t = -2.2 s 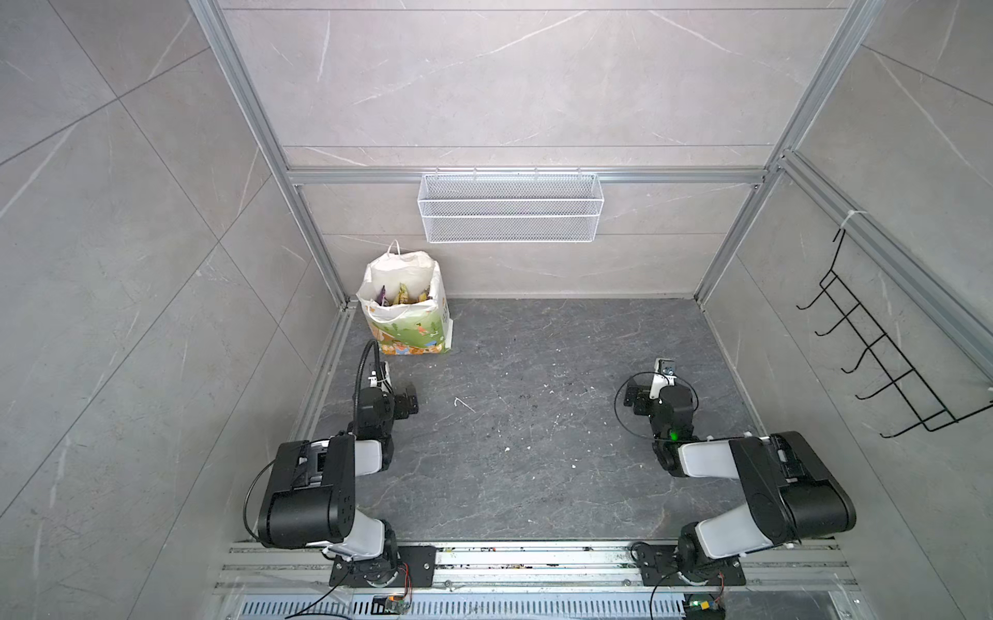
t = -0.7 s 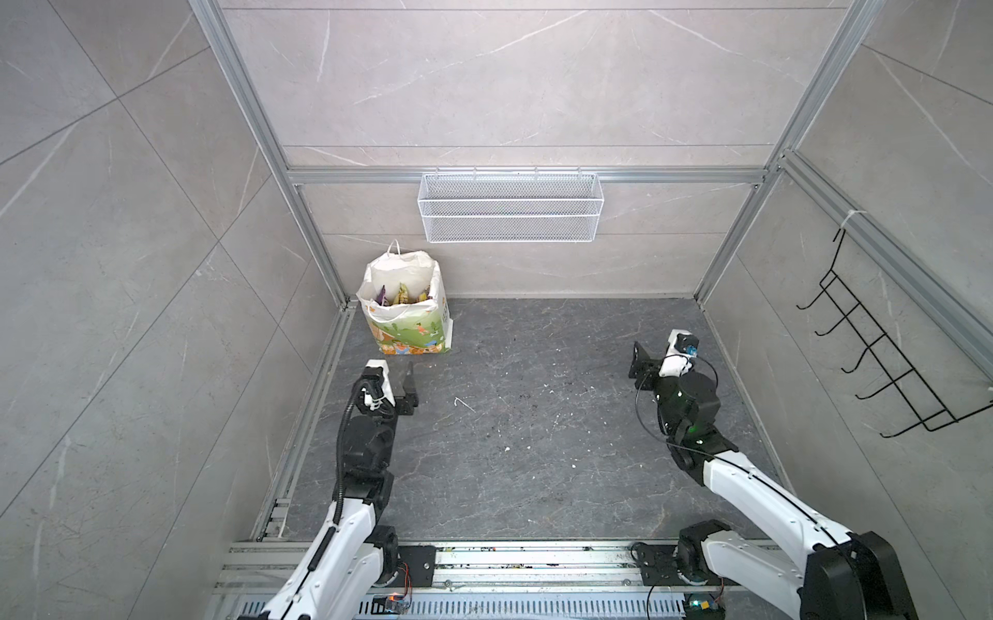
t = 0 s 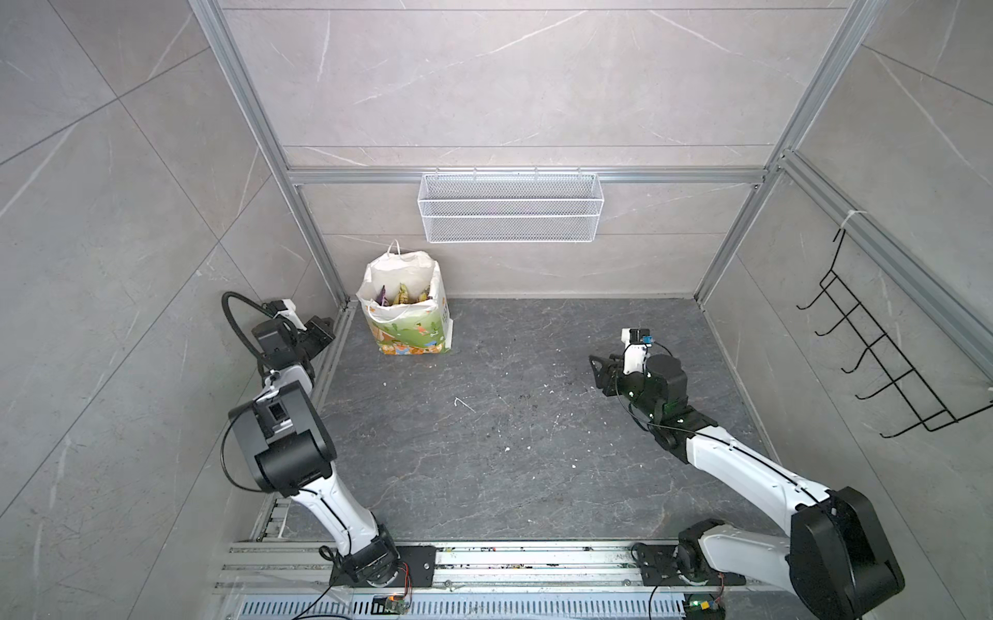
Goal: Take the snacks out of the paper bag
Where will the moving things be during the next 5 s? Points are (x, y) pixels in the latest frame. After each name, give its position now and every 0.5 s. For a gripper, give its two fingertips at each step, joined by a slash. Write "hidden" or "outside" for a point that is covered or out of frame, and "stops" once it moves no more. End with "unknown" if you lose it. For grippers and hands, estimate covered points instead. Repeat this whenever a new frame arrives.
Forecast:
printed paper bag: (407, 305) (407, 305) (407, 305) (414, 305) (432, 310) (456, 316) (504, 333) (524, 339) (538, 338) stops
orange and pink candy packet: (422, 299) (422, 299) (422, 299) (430, 301) (448, 306) (472, 314) (523, 332) (543, 336) (556, 335) stops
yellow snack packet: (402, 296) (402, 296) (402, 296) (411, 296) (430, 300) (454, 307) (498, 326) (512, 332) (523, 332) stops
left gripper: (330, 316)/(335, 330) (360, 304)/(363, 316) (366, 310)/(369, 322) (375, 312)/(379, 324) (394, 316)/(397, 329) (419, 323)/(420, 336) (466, 339)/(466, 352) (484, 367)/(484, 376) (489, 361)/(487, 368) (495, 308)/(492, 315) (509, 280)/(505, 287)
right gripper: (590, 360)/(593, 355) (573, 355)/(574, 349) (565, 358)/(565, 350) (563, 358)/(562, 350) (566, 360)/(565, 352) (569, 360)/(569, 352) (574, 352)/(576, 344) (599, 340)/(602, 334) (602, 341)/(605, 334) (606, 353)/(609, 345) (601, 371)/(603, 363)

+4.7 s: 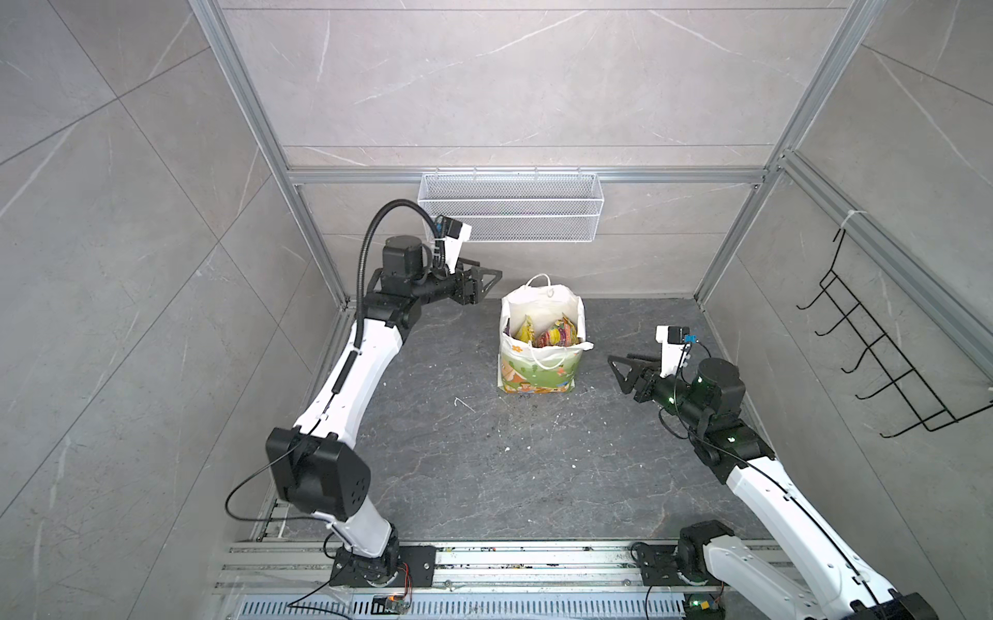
printed paper bag: (541, 338) (541, 338) (541, 338) (541, 338) (541, 340) (544, 351) (548, 370) (554, 384) stops
orange and pink candy packet: (559, 335) (559, 335) (559, 335) (559, 335) (559, 336) (560, 347) (565, 367) (568, 383) stops
yellow snack packet: (524, 332) (524, 332) (524, 332) (524, 332) (525, 335) (529, 349) (534, 374) (537, 388) stops
left gripper: (503, 271)/(500, 277) (515, 288)/(509, 296) (523, 290)/(515, 298) (532, 293)/(525, 300) (529, 297)/(524, 302) (533, 311)/(529, 316) (538, 338)/(535, 343) (546, 358)/(543, 363) stops
right gripper: (607, 363)/(610, 355) (596, 378)/(597, 370) (582, 378)/(583, 370) (578, 378)/(580, 370) (580, 378)/(582, 371) (583, 387)/(587, 380) (590, 406)/(594, 400) (594, 419)/(600, 411) (618, 383)/(619, 377) (572, 390)/(576, 383) (552, 392)/(556, 385)

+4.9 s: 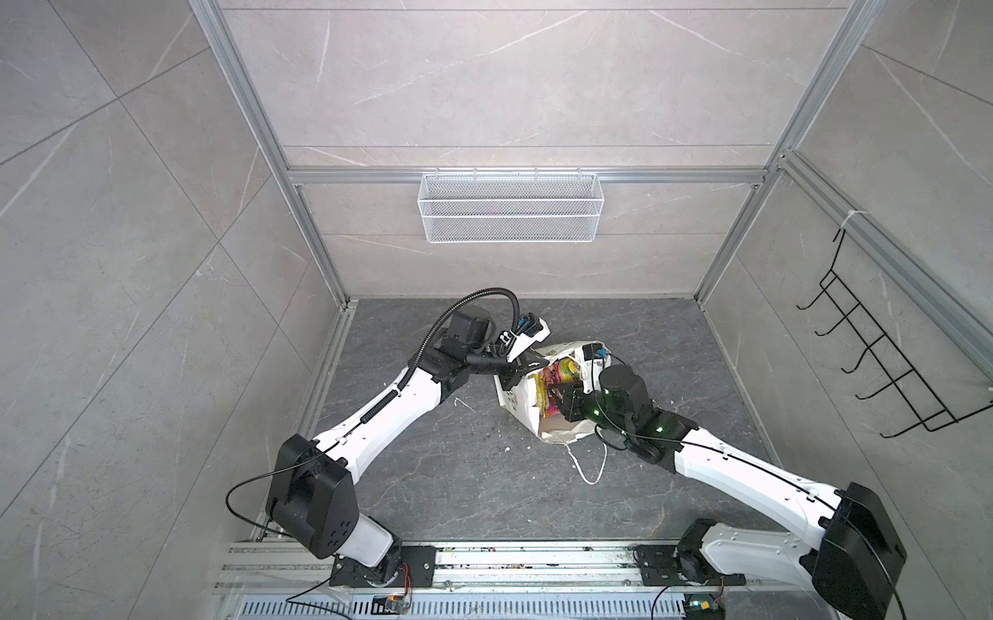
right gripper: (548, 392)/(552, 384) (569, 394)/(573, 386) (557, 405)/(562, 397) (560, 398)/(566, 390) (562, 392)/(569, 384) (560, 390)/(568, 382) (557, 389)/(565, 381) (555, 387)/(562, 380) (560, 379)/(564, 375) (566, 374)/(569, 371) (575, 371)/(578, 368)

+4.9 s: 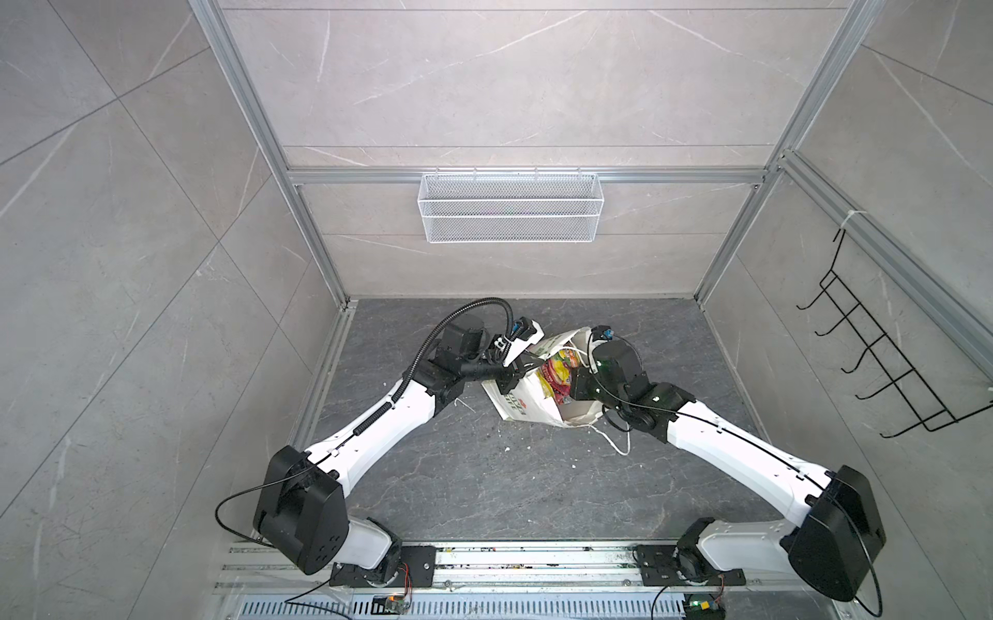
orange and pink candy packet: (563, 377) (574, 372) (597, 357) (639, 342) (680, 358) (688, 374) (687, 363) stops
right gripper: (571, 370)/(574, 367) (591, 372)/(594, 369) (617, 360)/(620, 357) (655, 345)/(658, 342) (690, 358)/(693, 355) (695, 374)/(698, 371) (690, 366)/(694, 363) (685, 365)/(693, 361) (687, 362)/(698, 354) (633, 360)/(641, 353) (583, 374)/(589, 367)

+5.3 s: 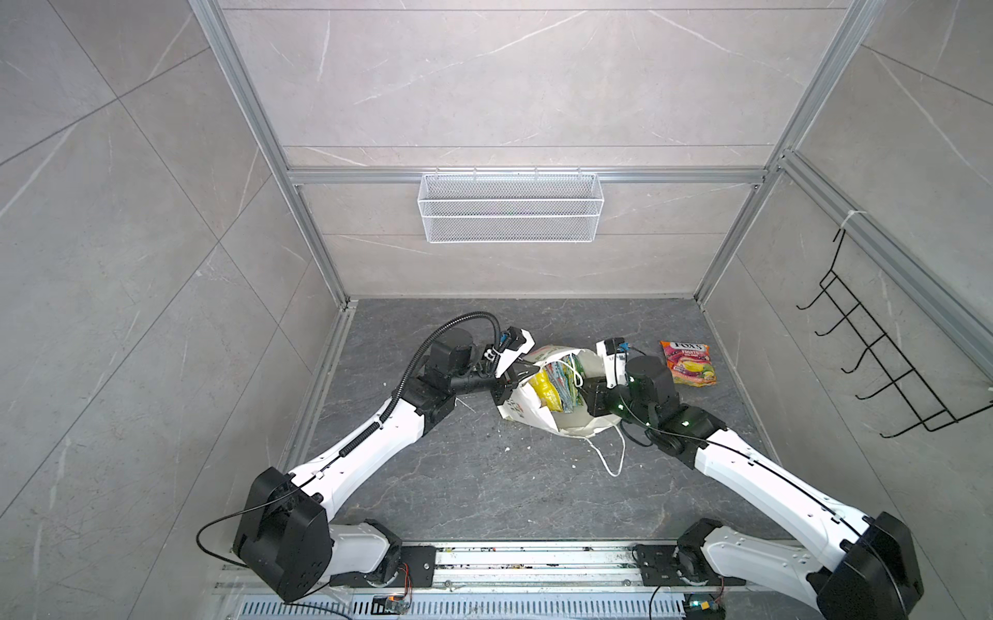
printed paper bag: (560, 392) (552, 389) (549, 388) (547, 385) (546, 382) (545, 378) (545, 374) (542, 374) (529, 372) (507, 367) (501, 359)
yellow snack packet: (546, 391) (545, 388) (545, 384) (548, 382) (556, 377) (567, 370) (590, 360) (618, 343) (625, 335) (625, 351) (634, 359)
left gripper: (540, 366)/(537, 370) (541, 364)/(538, 369) (541, 363)/(538, 367) (540, 359)/(537, 364) (537, 355)/(534, 359) (533, 349)/(530, 354) (528, 344)/(525, 349) (514, 343)/(512, 348) (495, 338)/(493, 345) (481, 333)/(478, 339) (494, 330)/(491, 335)
right gripper: (577, 389)/(583, 380) (548, 392)/(555, 384) (545, 388)/(549, 383) (552, 383)/(556, 380) (565, 380)/(568, 377) (581, 377)/(584, 374) (605, 370)/(608, 367) (632, 354)/(635, 351) (634, 340)/(637, 337) (626, 345)/(629, 342) (622, 348)/(626, 345)

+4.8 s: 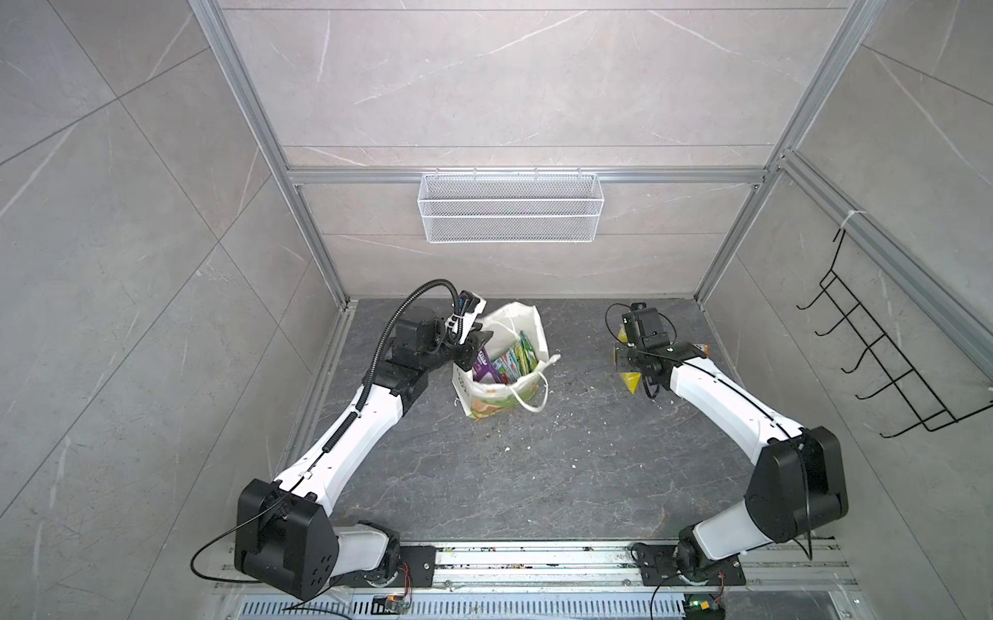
left gripper: (493, 332)/(490, 336) (495, 329)/(492, 333) (487, 343)/(484, 349) (487, 341)/(484, 347) (482, 343)/(479, 349) (484, 340)/(481, 346) (486, 337)/(482, 343) (483, 342)/(480, 348) (482, 340)/(477, 347) (481, 306)/(466, 315) (490, 308)/(476, 312)
right gripper: (624, 349)/(627, 346) (621, 347)/(624, 344) (611, 352)/(614, 349) (605, 355)/(608, 352) (605, 360)/(608, 357) (622, 354)/(625, 351) (638, 349)/(641, 346) (631, 352)/(637, 344) (628, 340)/(635, 331) (614, 351)/(620, 343) (602, 361)/(608, 353)

